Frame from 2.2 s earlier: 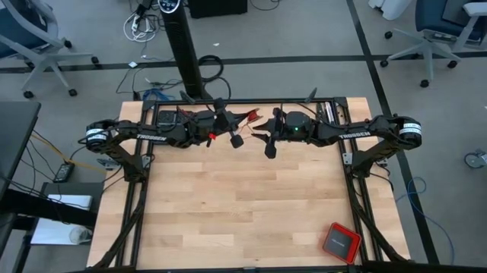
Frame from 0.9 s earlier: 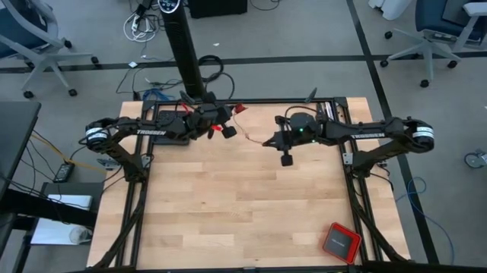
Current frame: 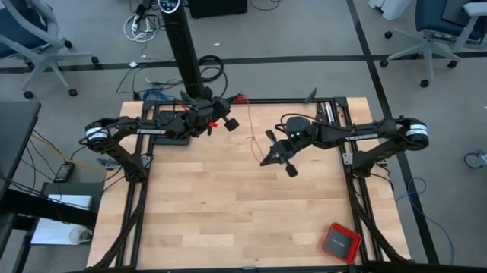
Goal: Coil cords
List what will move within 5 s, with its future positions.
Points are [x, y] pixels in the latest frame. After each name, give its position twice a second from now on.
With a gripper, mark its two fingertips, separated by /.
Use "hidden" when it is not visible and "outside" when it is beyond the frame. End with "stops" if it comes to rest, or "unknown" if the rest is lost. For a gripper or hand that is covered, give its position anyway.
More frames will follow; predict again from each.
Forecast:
red wire spool: [239, 99] [243, 88] [241, 85] [240, 83] [244, 86] [253, 104] [256, 112] [256, 114] [255, 116] [257, 125] [257, 132]
thin red wire: [253, 140] [252, 135] [254, 133] [257, 132] [259, 127] [261, 136] [254, 147] [249, 149] [249, 149] [246, 151] [245, 149]
robot's left gripper: [233, 98]/[233, 98] [235, 88]/[235, 88] [235, 83]/[235, 83] [234, 81]/[234, 81] [238, 85]/[238, 85] [249, 102]/[249, 102] [251, 110]/[251, 110] [251, 113]/[251, 113] [251, 117]/[251, 117] [253, 122]/[253, 122] [255, 128]/[255, 128]
robot's right gripper: [261, 165]/[261, 165] [252, 171]/[252, 170] [257, 176]/[257, 176] [263, 182]/[262, 179] [270, 170]/[269, 165] [269, 152]/[270, 147] [260, 132]/[261, 127] [260, 123]/[262, 119] [260, 120]/[262, 115] [257, 121]/[259, 116] [251, 125]/[252, 120]

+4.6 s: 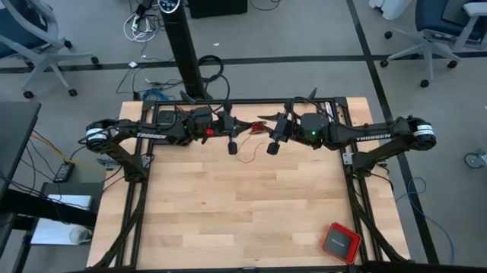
red wire spool: [258, 127] [256, 133] [254, 132] [252, 132] [250, 131] [249, 128] stops
robot's left gripper: [254, 125]/[254, 125] [255, 128]/[255, 128] [255, 131]/[255, 131] [255, 134]/[255, 134] [246, 130]/[246, 130] [242, 121]/[242, 121] [244, 124]/[244, 124] [244, 127]/[244, 127] [244, 126]/[244, 126] [244, 124]/[244, 125] [239, 118]/[240, 124]
robot's right gripper: [256, 122]/[258, 117] [248, 126]/[250, 121] [249, 128]/[250, 123] [268, 137]/[269, 133] [264, 144]/[264, 140] [263, 133]/[264, 130] [256, 137]/[257, 133] [255, 138]/[255, 134] [253, 134]/[253, 130] stops

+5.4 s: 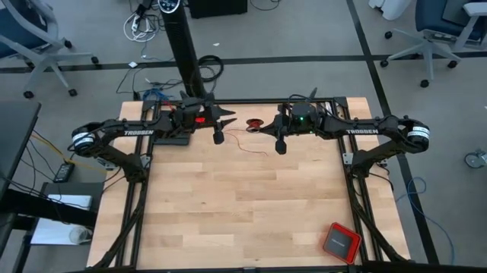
red wire spool: [254, 125] [253, 125] [251, 125] [244, 129] [243, 130] [243, 128] [243, 127] [244, 123] [245, 123] [246, 125] [247, 127]
robot's left gripper: [236, 114]/[237, 119] [234, 112]/[235, 117] [237, 117]/[238, 122] [239, 118]/[240, 123] [239, 118]/[240, 124] [239, 119]/[240, 125] [239, 122]/[239, 123] [239, 120]/[239, 120] [240, 119]/[240, 119] [241, 122]/[241, 122] [241, 122]/[241, 122]
robot's right gripper: [260, 131]/[260, 131] [259, 130]/[259, 130] [257, 130]/[257, 130] [248, 136]/[248, 136] [249, 134]/[249, 134] [247, 135]/[247, 135] [248, 134]/[248, 132] [255, 134]/[256, 130] [242, 135]/[242, 132] [233, 142]/[233, 138] [230, 141]/[229, 138]

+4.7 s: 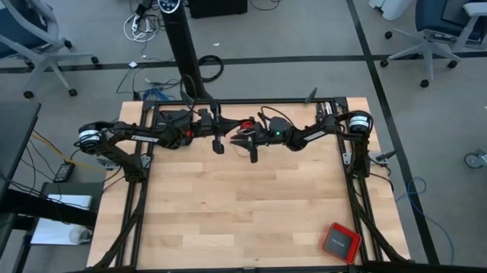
red wire spool: [247, 127] [247, 127] [247, 127] [247, 127] [245, 125] [242, 122] [241, 118] [239, 111] [241, 109] stops
thin red wire: [239, 147] [239, 148] [240, 149] [240, 149] [244, 145] [249, 140] [248, 134] [249, 123] [242, 122] [236, 125] [237, 128]
robot's left gripper: [241, 123]/[241, 123] [241, 122]/[241, 123] [241, 122]/[241, 122] [241, 122]/[241, 122] [240, 121]/[240, 121] [238, 120]/[238, 120] [236, 116]/[236, 116] [234, 110]/[234, 110] stops
robot's right gripper: [231, 142]/[231, 139] [231, 146]/[230, 143] [230, 144]/[230, 141] [229, 139]/[229, 138] [245, 135]/[245, 135] [258, 122]/[258, 122] [248, 117]/[248, 117] [244, 116]/[245, 113] [240, 126]/[240, 122] [235, 125]/[235, 121] [235, 129]/[236, 126]

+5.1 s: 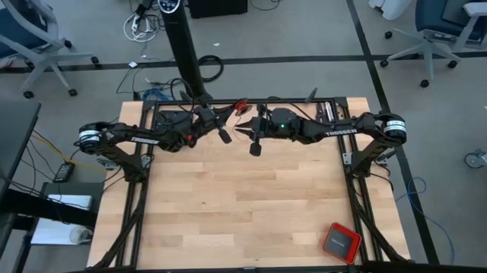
thin red wire: [237, 128] [242, 131] [244, 133] [245, 132] [248, 134] [249, 134] [247, 137] [245, 136] [244, 139] [242, 140] [240, 138]
robot's right gripper: [236, 129]/[236, 126] [237, 134]/[237, 132] [241, 132]/[241, 131] [244, 135]/[244, 133] [249, 140]/[250, 136] [249, 142]/[250, 138] [248, 145]/[249, 141] [247, 143]/[248, 139] [246, 138]/[246, 134] [245, 137]/[245, 133] [242, 140]/[242, 136]

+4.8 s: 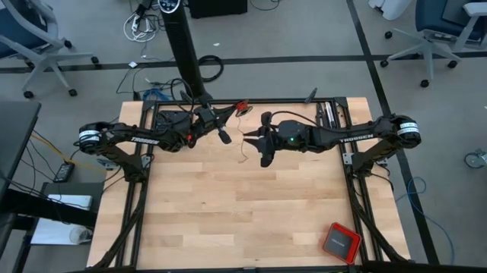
thin red wire: [242, 140] [236, 136] [233, 138] [231, 140] [251, 117] [253, 115] [243, 121] [232, 128] [227, 128] [231, 129] [234, 131]
robot's left gripper: [236, 107]/[236, 107] [236, 107]/[236, 107] [236, 107]/[236, 107] [236, 107]/[236, 107] [236, 109]/[236, 109] [235, 108]/[235, 108] [236, 113]/[236, 113] [237, 113]/[237, 113] [237, 110]/[237, 110] [239, 113]/[239, 113] [240, 116]/[240, 116]
robot's right gripper: [244, 139]/[244, 135] [238, 138]/[238, 135] [236, 138]/[235, 137] [238, 138]/[238, 138] [258, 116]/[258, 116] [264, 113]/[264, 113] [256, 114]/[256, 114] [234, 127]/[234, 127] [232, 135]/[232, 135] [236, 139]/[236, 139] [241, 136]/[241, 134]

